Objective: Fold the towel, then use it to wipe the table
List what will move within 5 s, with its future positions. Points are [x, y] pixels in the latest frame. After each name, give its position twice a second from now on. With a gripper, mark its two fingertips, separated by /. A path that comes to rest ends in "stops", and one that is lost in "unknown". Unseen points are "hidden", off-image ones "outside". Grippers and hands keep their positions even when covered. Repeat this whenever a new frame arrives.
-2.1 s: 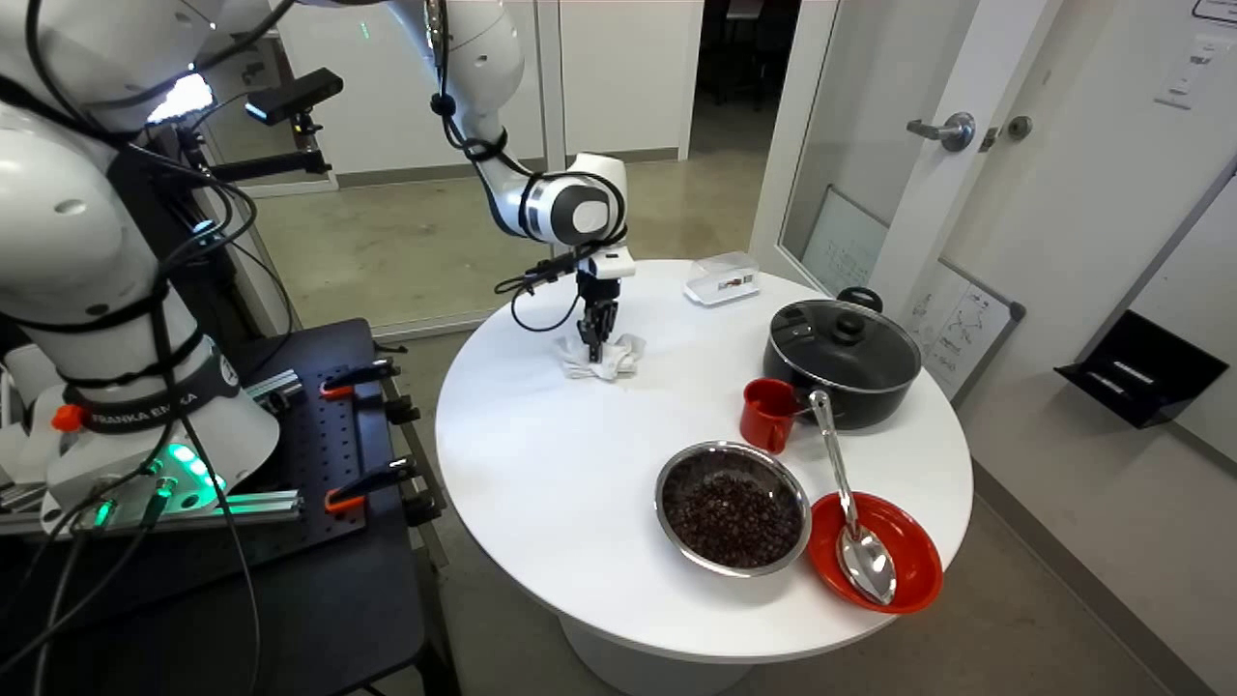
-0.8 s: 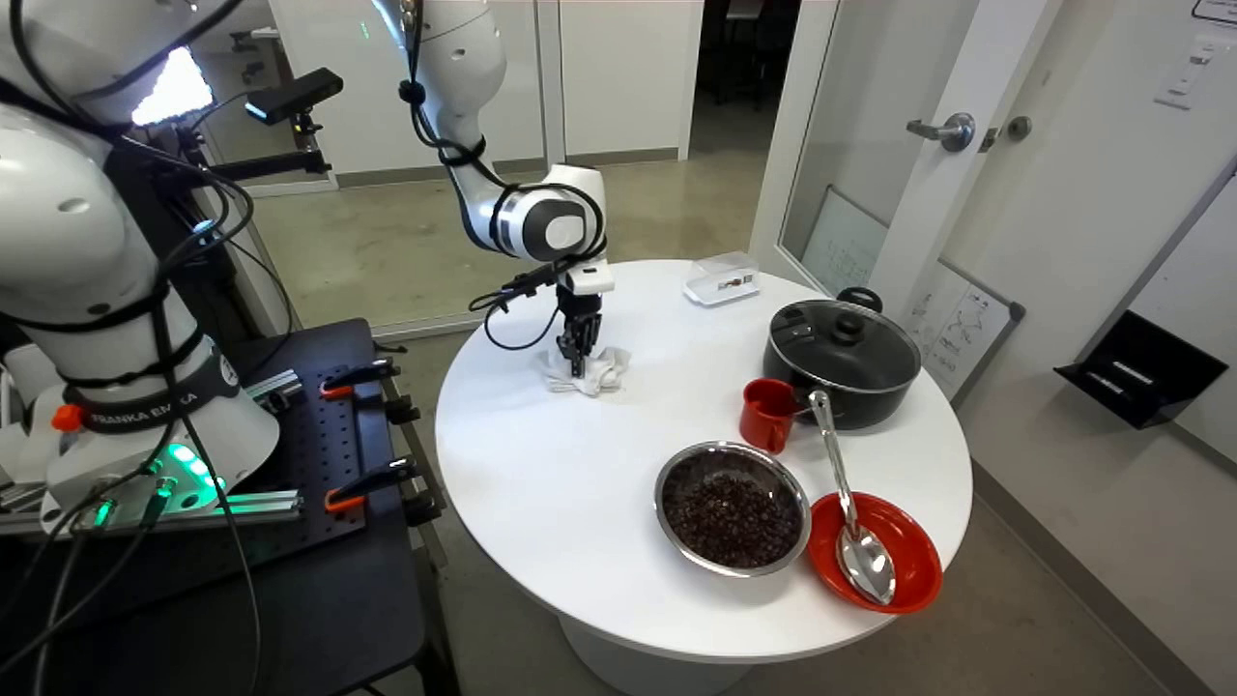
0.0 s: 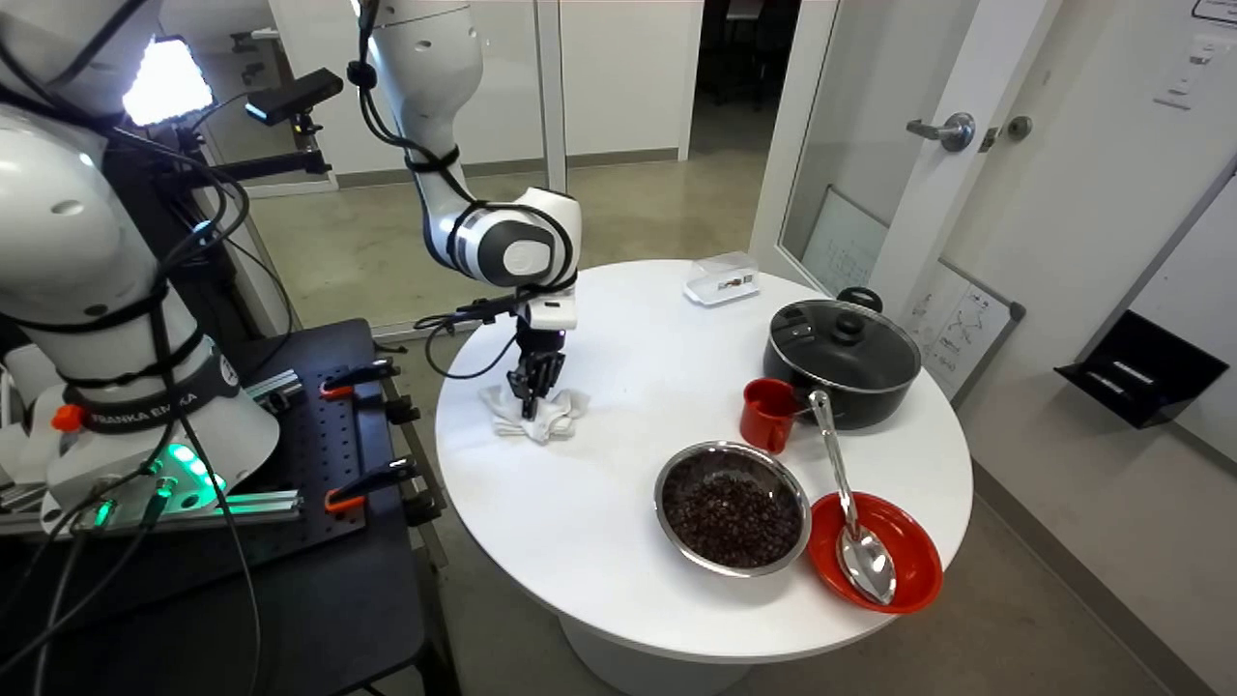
white towel: [535, 412] [531, 420] [547, 400] [570, 366] [601, 344] [631, 331] [644, 357] [617, 392] [568, 430] [557, 449] [580, 434]
gripper: [532, 417]/[539, 412] [525, 427]/[533, 421] [540, 406]/[548, 400] [562, 371]/[567, 364] [593, 350]/[598, 344] [622, 330]/[627, 323] [638, 357]/[643, 350] [613, 398]/[619, 393] [558, 433]/[567, 431] [543, 453]/[552, 451] [569, 448]/[579, 444]

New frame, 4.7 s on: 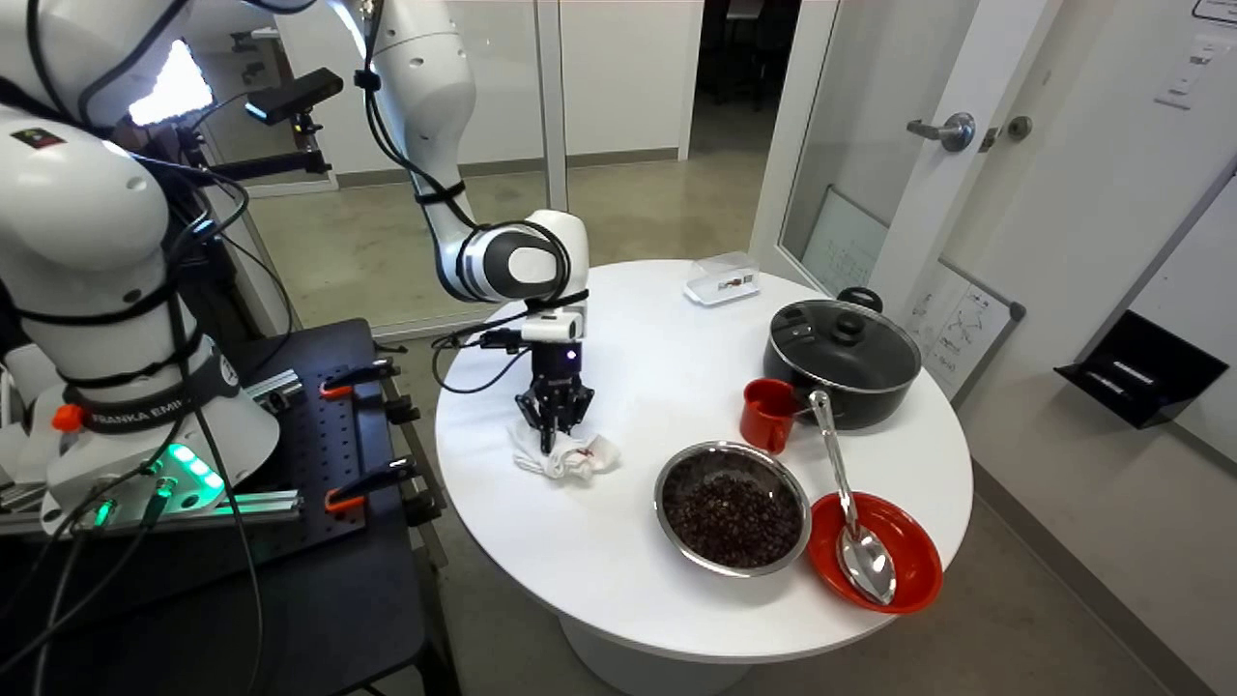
white towel: [562, 452] [596, 417] [625, 380] [617, 348] [585, 347] [548, 363] [519, 386] [495, 404] [514, 393] [552, 371] [576, 361]
gripper: [552, 454]/[563, 451] [581, 439]/[591, 434] [611, 382]/[619, 376] [610, 352]/[616, 345] [578, 349]/[584, 344] [541, 367]/[546, 362] [508, 397]/[512, 393] [500, 409]/[504, 405] [517, 401]/[522, 396] [554, 375]/[558, 369] [581, 362]/[586, 356]

